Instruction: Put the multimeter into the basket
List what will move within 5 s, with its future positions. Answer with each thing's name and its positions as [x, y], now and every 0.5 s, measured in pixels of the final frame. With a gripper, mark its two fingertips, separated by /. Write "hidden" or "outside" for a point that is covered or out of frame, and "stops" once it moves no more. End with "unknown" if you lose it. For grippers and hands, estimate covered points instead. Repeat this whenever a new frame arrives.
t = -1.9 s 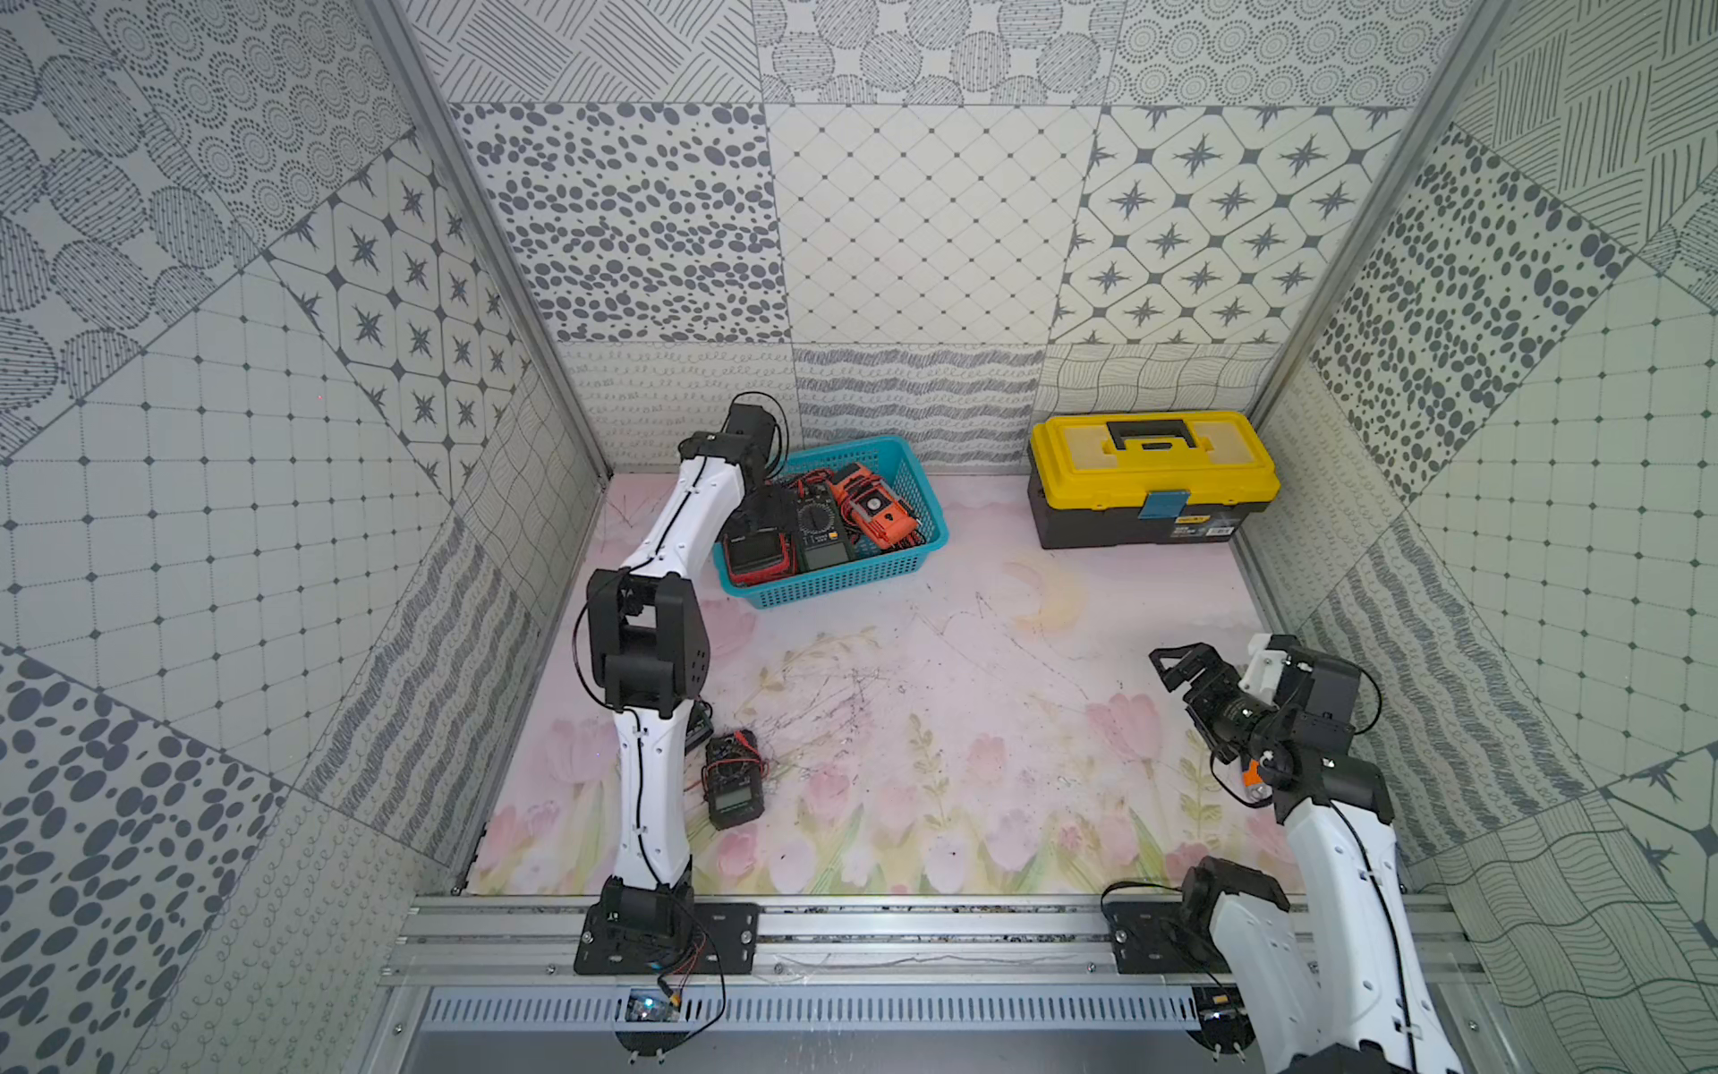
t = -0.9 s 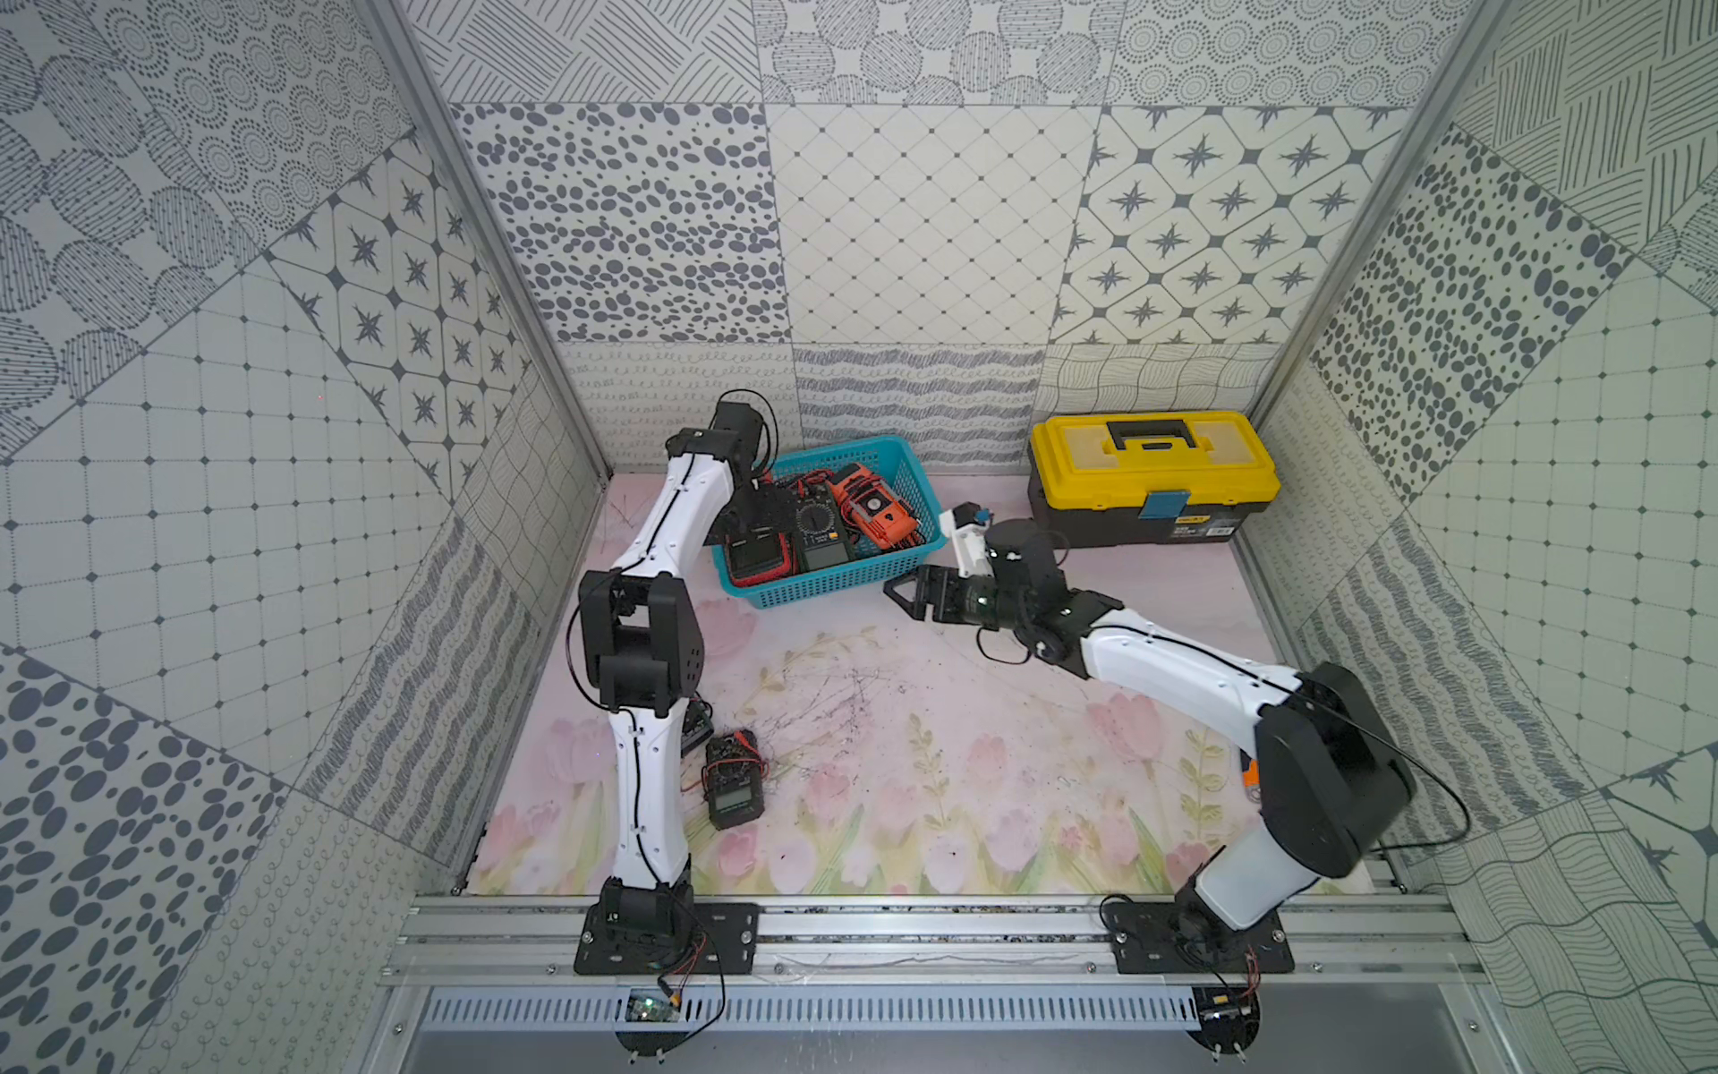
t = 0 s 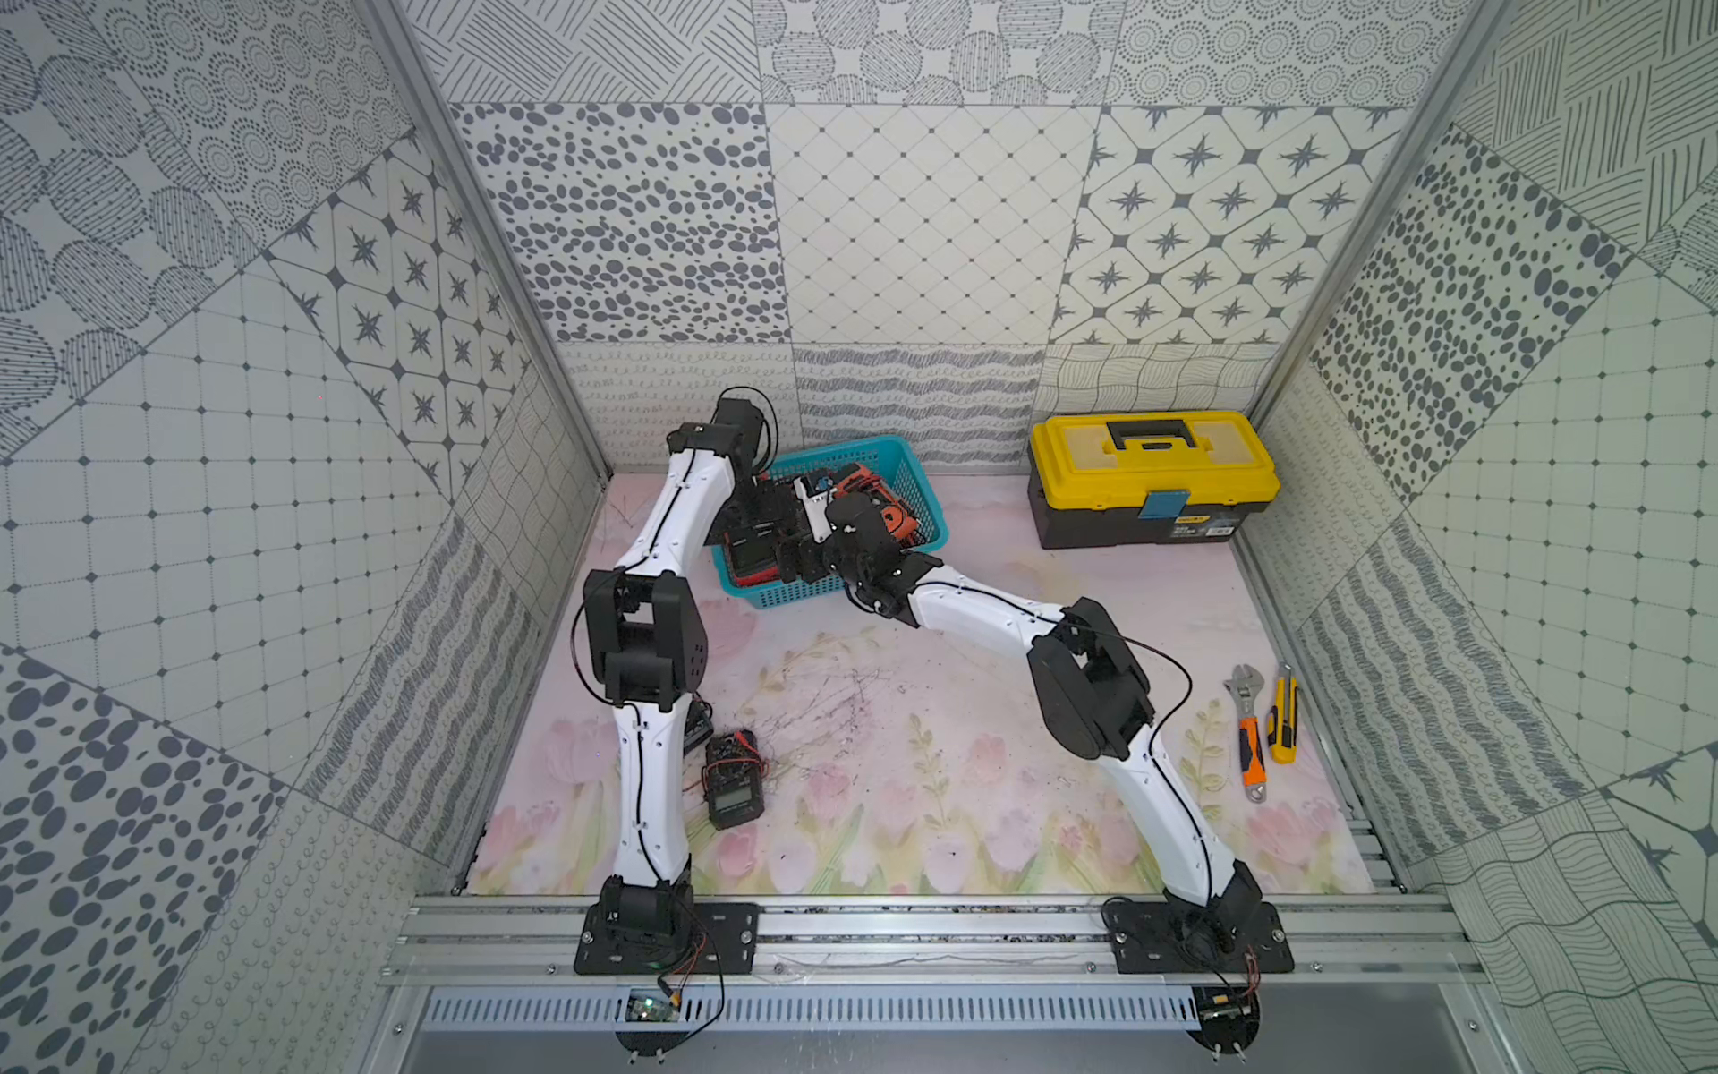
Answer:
dark green multimeter with leads: [660, 703] [660, 703] [660, 703] [660, 703] [660, 703] [660, 703] [665, 707] [667, 709] [674, 656] [738, 540] [803, 501]
robot's left gripper: [728, 535]/[785, 523] [729, 534]/[786, 522] [717, 521]/[777, 511] [642, 538]/[709, 519] [607, 673]/[673, 641] [639, 709]/[699, 675] [646, 726]/[703, 688] [659, 733]/[699, 705] [654, 684]/[702, 648] [700, 554]/[755, 527] [786, 490]/[838, 476]
robot's right gripper: [766, 543]/[818, 520] [751, 537]/[805, 515] [749, 531]/[803, 510] [745, 534]/[799, 510] [820, 579]/[878, 558] [877, 605]/[937, 586] [886, 594]/[947, 576] [905, 594]/[966, 575] [938, 601]/[1002, 587] [980, 605]/[1045, 600] [1003, 629]/[1067, 630]

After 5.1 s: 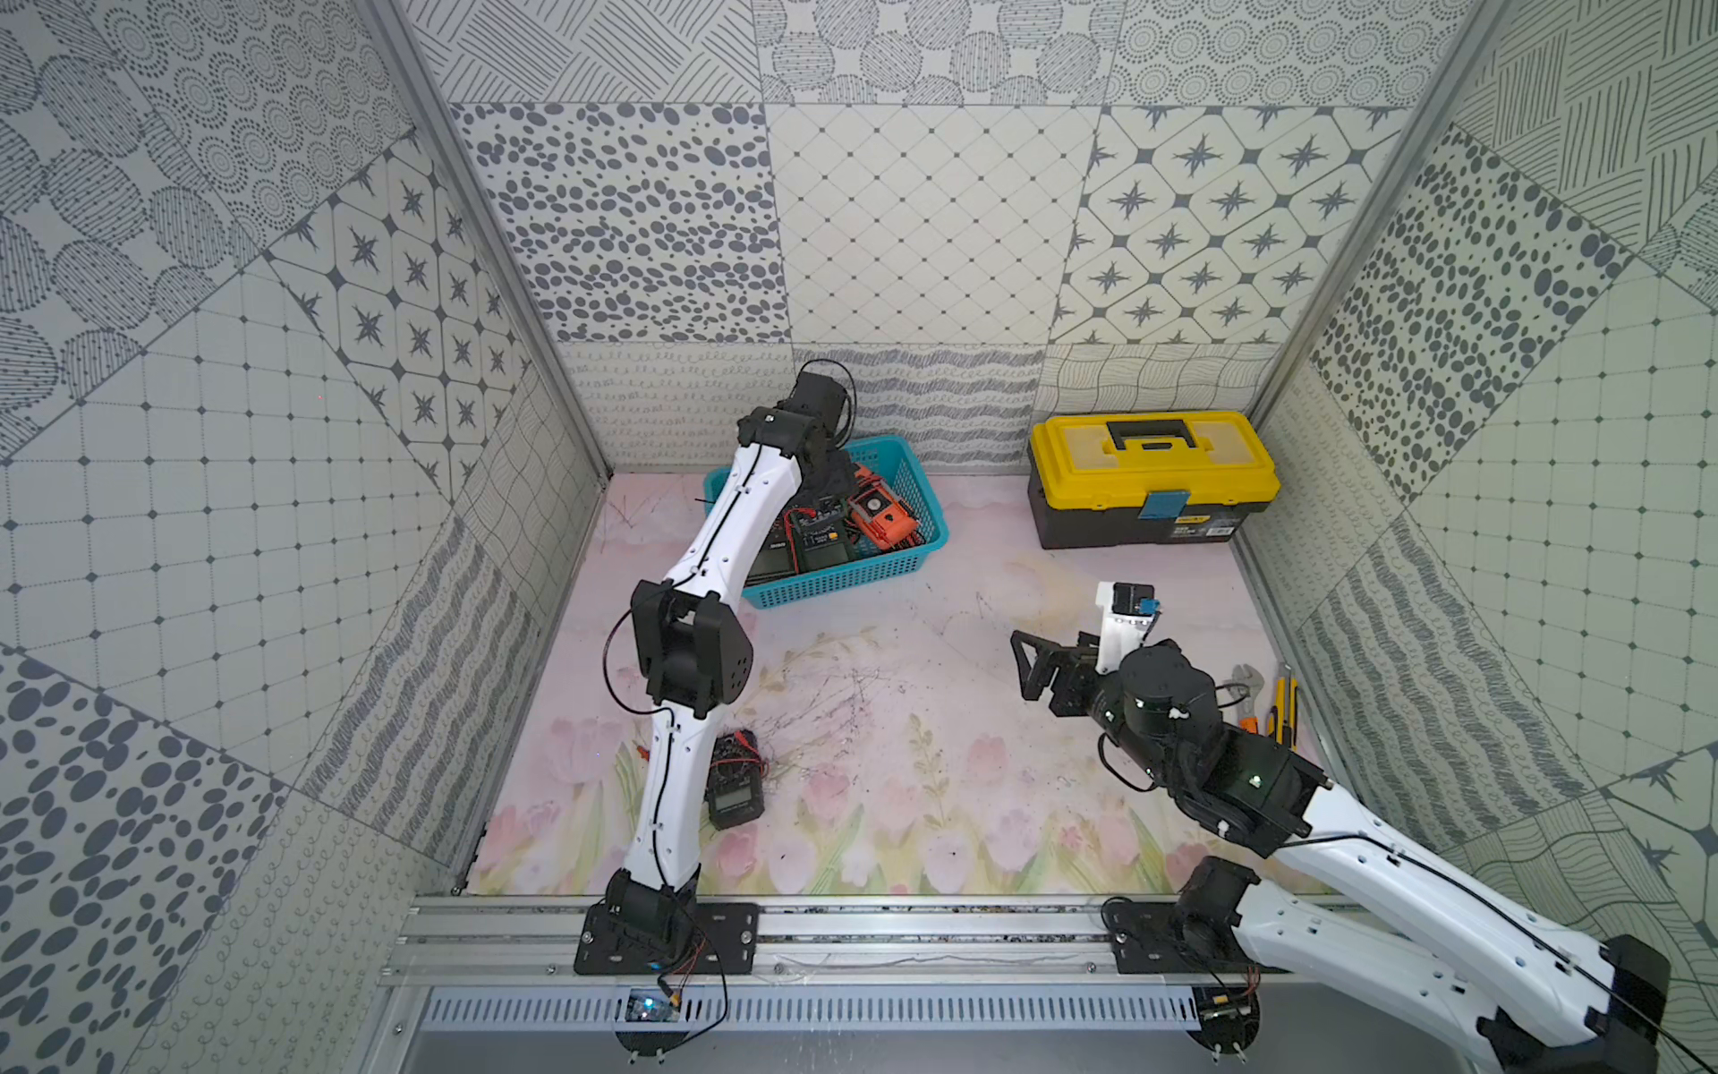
small black multimeter with leads: [733, 776] [733, 776] [733, 776] [733, 776] [733, 776] [733, 776] [733, 776] [733, 777] [735, 774] [745, 750] [801, 631]
robot's left gripper: [790, 496]/[840, 484] [796, 524]/[845, 515] [793, 528]/[847, 518] [794, 485]/[854, 470] [752, 520]/[820, 505] [702, 699]/[773, 678] [698, 798]/[767, 766] [707, 811]/[773, 777] [719, 799]/[768, 776] [726, 772]/[772, 750] [795, 646]/[840, 628]

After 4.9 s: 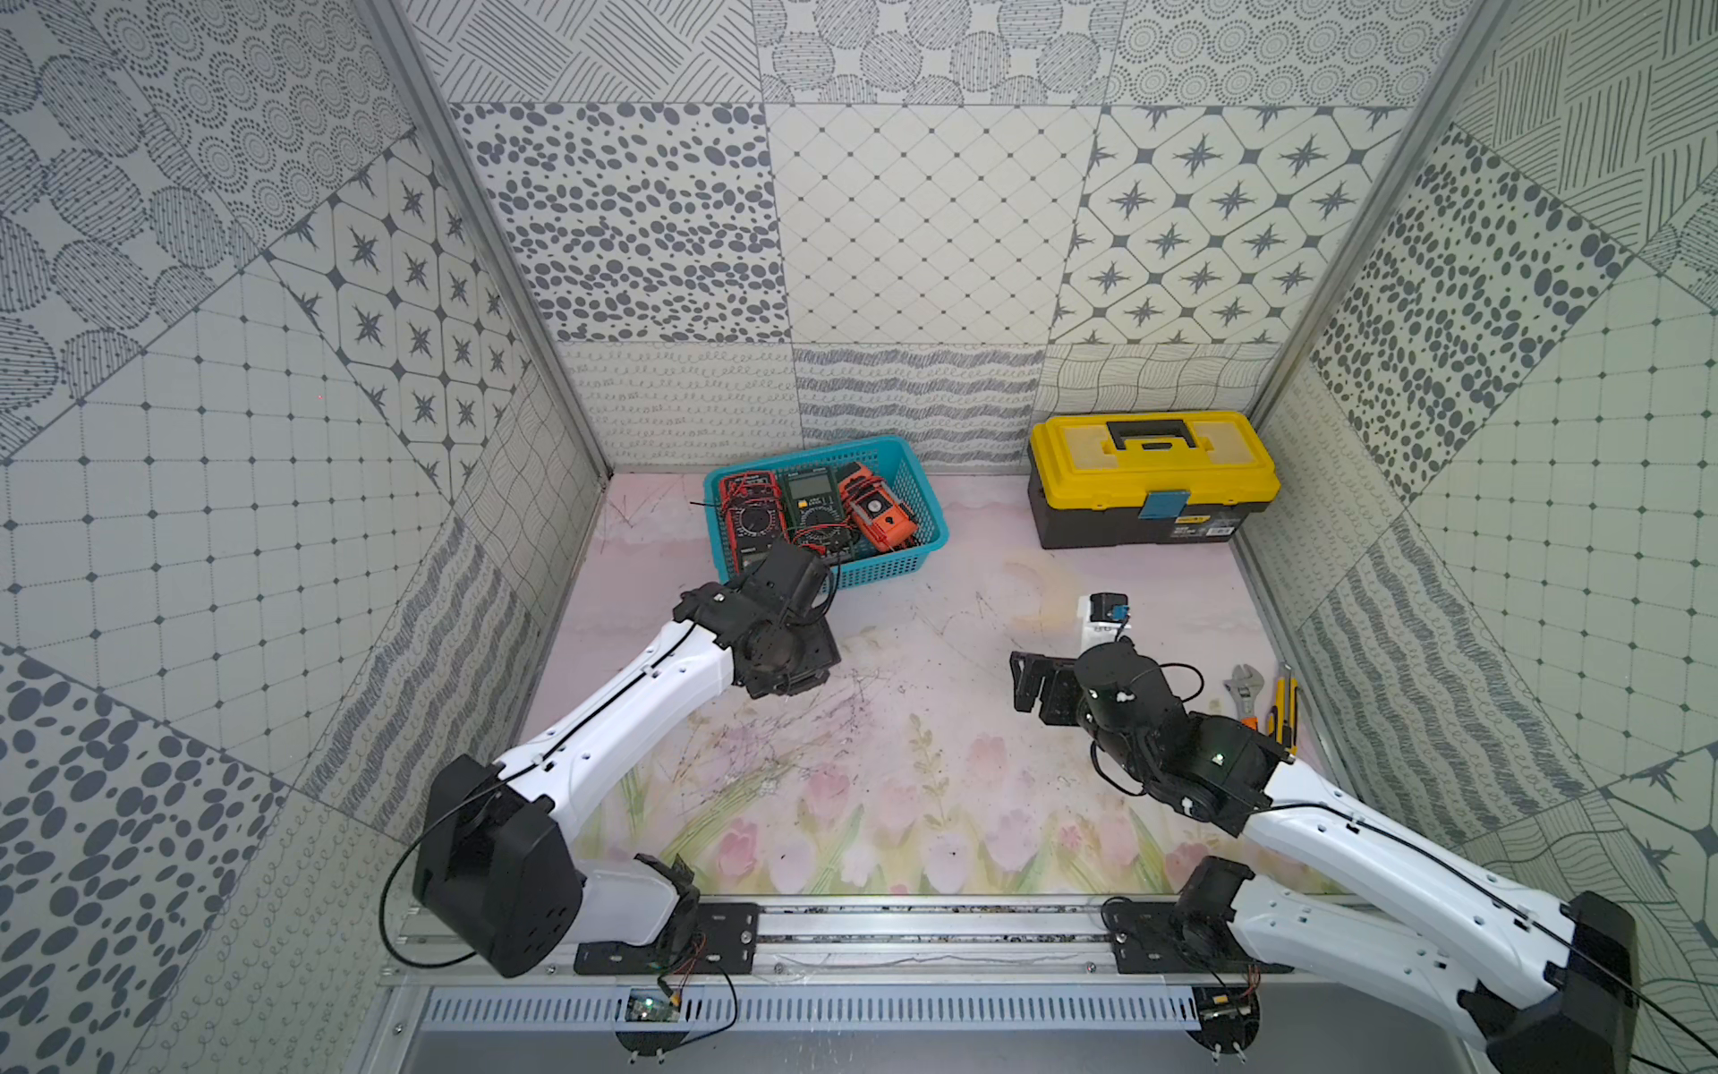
small black multimeter with leads: [789, 650] [875, 510] [897, 487] [888, 501] [885, 516] stops
robot's left gripper: [782, 666]/[827, 647] [869, 526]/[914, 512] [888, 475]/[930, 464] [873, 513]/[913, 503] [865, 529]/[903, 517] [862, 525]/[918, 510] [847, 520]/[910, 507] [718, 610]/[781, 593] [660, 674]/[726, 655] [673, 661]/[735, 649] [700, 618]/[758, 617]
robot's right gripper: [1012, 656]/[1080, 662] [1015, 657]/[1083, 665] [1014, 662]/[1080, 674] [1021, 667]/[1088, 681] [1016, 669]/[1083, 682] [1015, 669]/[1083, 682] [1043, 640]/[1113, 654] [1147, 627]/[1219, 657] [1152, 641]/[1225, 659] [1138, 630]/[1206, 644] [1119, 616]/[1182, 625]

